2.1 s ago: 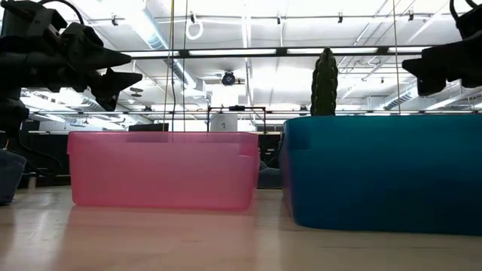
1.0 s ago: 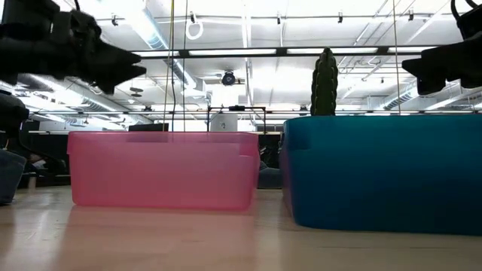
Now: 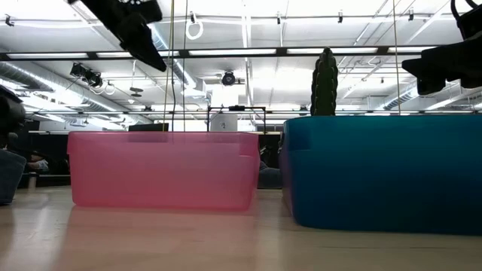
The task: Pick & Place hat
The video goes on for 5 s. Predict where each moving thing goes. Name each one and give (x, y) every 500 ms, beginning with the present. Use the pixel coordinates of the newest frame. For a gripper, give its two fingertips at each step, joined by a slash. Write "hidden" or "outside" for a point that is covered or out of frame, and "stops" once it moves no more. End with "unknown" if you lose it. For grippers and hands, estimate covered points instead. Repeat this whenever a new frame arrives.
dark olive baseball cap: hidden hidden hidden hidden hidden (196, 124) (212, 107) (233, 70) (250, 48) (270, 43) (298, 56)
robot's left gripper: (166, 70)/(166, 68) (157, 122)/(154, 121) (154, 148)/(150, 149) (160, 158)/(156, 159) (154, 167)/(152, 168) (178, 131)/(178, 131) (214, 88)/(214, 88) (226, 56)/(226, 56) (244, 8)/(244, 8) (268, 17)/(268, 17) (292, 34)/(292, 34)

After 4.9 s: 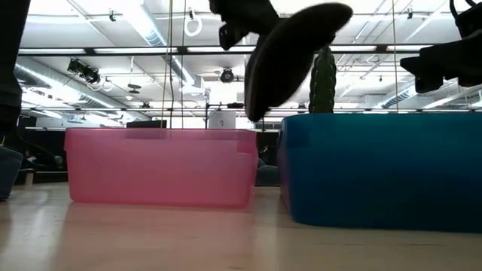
dark olive baseball cap: (290, 57) (330, 50) (318, 51) (265, 58) (227, 65) (221, 75) (220, 85) (211, 89) (211, 86) (210, 84) (209, 81)
robot's left gripper: (282, 33)/(282, 33) (318, 24)/(318, 24) (302, 29)/(302, 29) (263, 44)/(263, 44) (227, 38)/(227, 38) (220, 59)/(220, 59) (220, 71)/(220, 71) (209, 77)/(209, 77) (205, 72)/(205, 72) (204, 71)/(204, 71) (203, 63)/(203, 63)
robot's right gripper: (421, 55)/(402, 64) (421, 55)/(402, 64) (421, 55)/(402, 64) (420, 53)/(402, 62) outside/(410, 6) outside outside outside outside/(271, 2) (246, 14)/(242, 22) (238, 29)/(233, 37)

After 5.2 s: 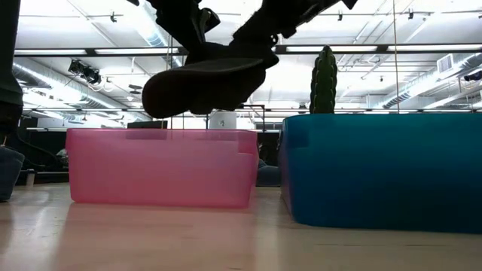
dark olive baseball cap: (209, 80) (207, 80) (206, 80) (210, 79) (213, 75) (228, 66) (267, 49) (315, 34) (352, 29) (375, 83) (365, 109)
robot's left gripper: (205, 61)/(205, 61) (205, 61)/(204, 61) (205, 59)/(205, 59) (206, 59)/(206, 59) (207, 60)/(205, 59) (211, 58)/(200, 52) outside outside (207, 3)/outside (209, 9)/outside (210, 15)/(208, 3)
robot's right gripper: (238, 40)/(234, 48) (235, 47)/(231, 54) (239, 49)/(234, 61) (240, 44)/(232, 62) (236, 45)/(235, 47) (247, 44)/(246, 44) (298, 6)/(297, 6) outside outside (399, 68)/(397, 68) (389, 93)/(376, 99)

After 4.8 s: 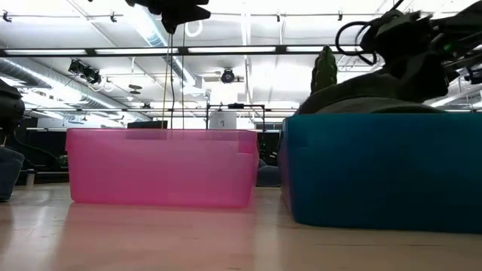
dark olive baseball cap: (368, 108) (360, 111) (368, 123) (364, 127) (361, 131) stops
teal plastic bin: (386, 172) (386, 172) (386, 172) (381, 172) (377, 172) stops
robot's left gripper: (210, 15)/(208, 2) (210, 15)/(208, 3) (206, 16)/(203, 4) (201, 4)/outside outside outside outside outside (160, 5)/outside (160, 6)/outside (156, 15)/outside
robot's right gripper: (392, 96)/(384, 99) (395, 81)/(365, 100) (367, 58)/(342, 74) (368, 147)/(348, 153) (340, 85)/(327, 95) (310, 20)/(308, 22) (313, 30)/(313, 30) (342, 40)/(342, 40) (360, 48)/(360, 48) (366, 47)/(366, 47) (383, 45)/(383, 45)

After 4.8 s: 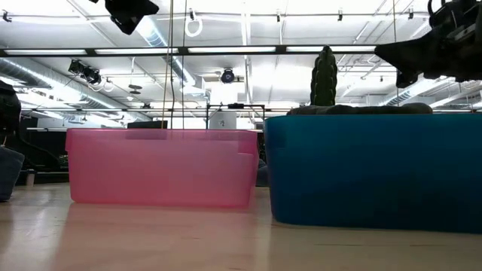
blue-gray baseball cap: (6, 175) (6, 175) (6, 175) (6, 175) (6, 175) (6, 175) (6, 175) (6, 175) (6, 175) (5, 175) (14, 144)
robot's left gripper: (158, 11)/outside (155, 17)/outside (150, 17)/outside (152, 28)/(141, 10) (117, 29)/(99, 8) (41, 49)/(8, 24) outside outside outside outside outside
robot's right gripper: (376, 50)/(376, 50) (387, 67)/(387, 67) (397, 74)/(396, 74) stops

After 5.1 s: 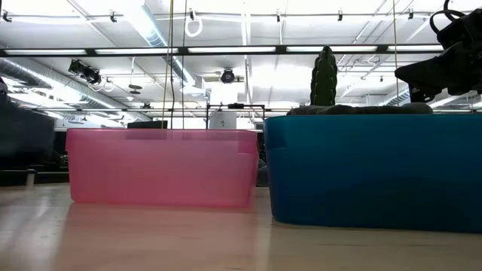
blue-gray baseball cap: (17, 136) (81, 29) (158, 63) (204, 87) (206, 97) (200, 117) (183, 152) (166, 188) stops
robot's left gripper: outside outside (173, 36)/(173, 35) (198, 85)/(198, 85) (202, 87)/(202, 87) (193, 90)/(192, 90) (182, 91)/(180, 91) (180, 94)/(173, 93) (195, 99)/(190, 101) (220, 112)/(224, 114) (256, 112)/(266, 109)

